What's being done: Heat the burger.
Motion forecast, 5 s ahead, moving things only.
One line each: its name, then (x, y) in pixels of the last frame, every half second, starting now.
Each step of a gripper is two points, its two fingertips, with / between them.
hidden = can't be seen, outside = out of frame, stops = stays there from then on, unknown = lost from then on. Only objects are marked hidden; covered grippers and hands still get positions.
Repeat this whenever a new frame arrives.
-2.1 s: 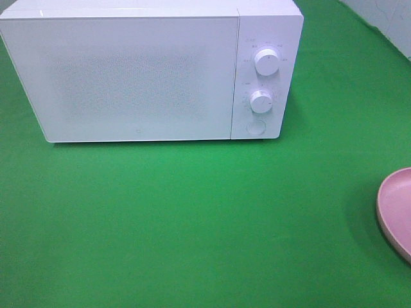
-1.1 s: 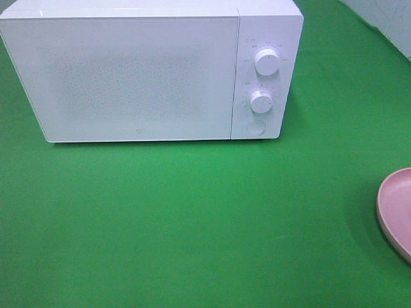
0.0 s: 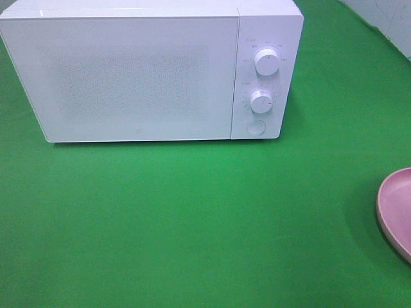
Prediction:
black robot gripper: outside outside (363, 87)/(369, 106) (322, 110)/(327, 121) (286, 131)/(290, 134) (279, 129)/(283, 132) (284, 118)/(287, 125) (292, 122)/(295, 136) (291, 135)/(293, 142) (281, 144)/(284, 152) (262, 142)/(264, 149)

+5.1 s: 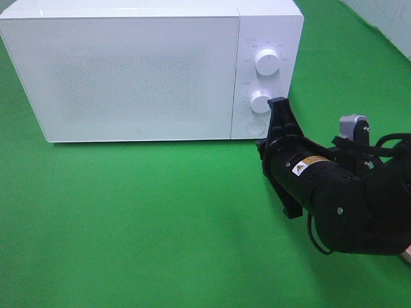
white microwave door: (130, 80) (130, 80) (130, 80) (130, 80) (130, 80) (130, 80) (130, 80) (129, 81) (103, 108) (73, 133) (49, 154)
black robot gripper: (258, 142)/(260, 148) (256, 131)/(258, 137) (254, 127)/(255, 133) (252, 126)/(253, 133) (256, 124)/(256, 131) stops

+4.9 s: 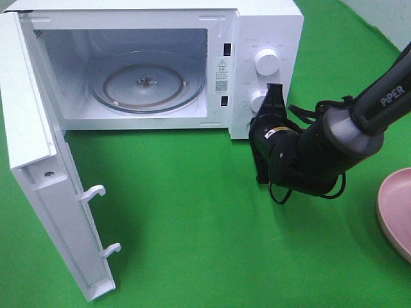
black robot gripper: (255, 124)/(256, 130) (256, 128)/(258, 134) (254, 134)/(256, 140) (250, 160)/(252, 166) (276, 206)/(286, 208) (315, 218)/(332, 217) (350, 203)/(371, 203) (371, 201)/(395, 199) (365, 219)/(388, 213) (361, 227)/(384, 219) (360, 231)/(384, 221)

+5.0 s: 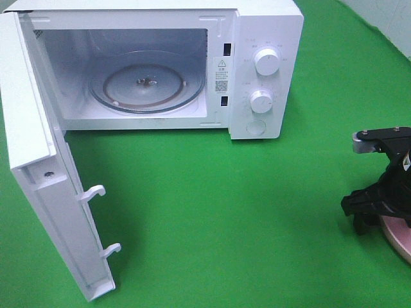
pink plate: (403, 213) (403, 213) (403, 213) (403, 213) (403, 213) (403, 213) hidden hidden (408, 199) (402, 188) (393, 175)
black robot gripper: (360, 231)/(384, 221) (368, 232)/(393, 225) (376, 232)/(399, 227) (382, 233)/(399, 225) (397, 247)/(406, 235) (402, 250)/(408, 239) (404, 251)/(409, 240) (406, 250)/(409, 238) (406, 245)/(409, 233) (404, 234)/(406, 223) (402, 223)/(403, 212)

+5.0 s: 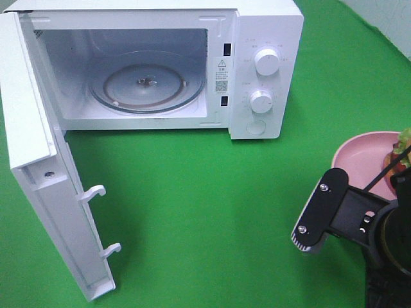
pink plate: (393, 175) (348, 172) (310, 166) (279, 166) (249, 166) (214, 167) (222, 164) (216, 155) (192, 142) (164, 129) (152, 122)
burger: (408, 160) (370, 153) (318, 135) (280, 131) (243, 128) (207, 128) (215, 126) (211, 116) (190, 105) (166, 93) (153, 88)
black robot gripper: (402, 223)/(403, 212) (372, 216)/(374, 204) (340, 207)/(342, 195) (319, 203)/(320, 192) (297, 200)/(299, 189) (272, 198)/(274, 187) (281, 189)/(284, 178) (275, 180)/(277, 169) (248, 164)/(250, 154) (216, 148)/(218, 138) (197, 139)/(199, 129)

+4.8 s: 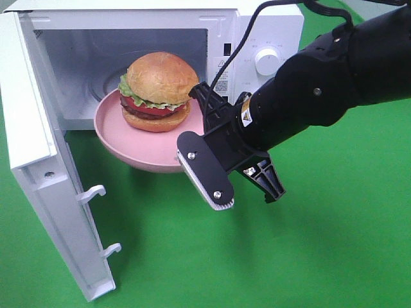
pink plate: (157, 126) (145, 115) (141, 107) (139, 94) (140, 86) (145, 87) stops
burger: (159, 92) (145, 83) (143, 76) (142, 64) (142, 56) (146, 58) stops
black robot gripper: (206, 144)/(208, 134) (184, 132)/(186, 123) (172, 126)/(174, 117) (165, 115)/(166, 106) (160, 108)/(162, 99) (161, 109)/(162, 100) (162, 108)/(164, 99) (162, 111)/(163, 90) (167, 116)/(167, 83) (184, 128)/(180, 76) (202, 135)/(202, 69)

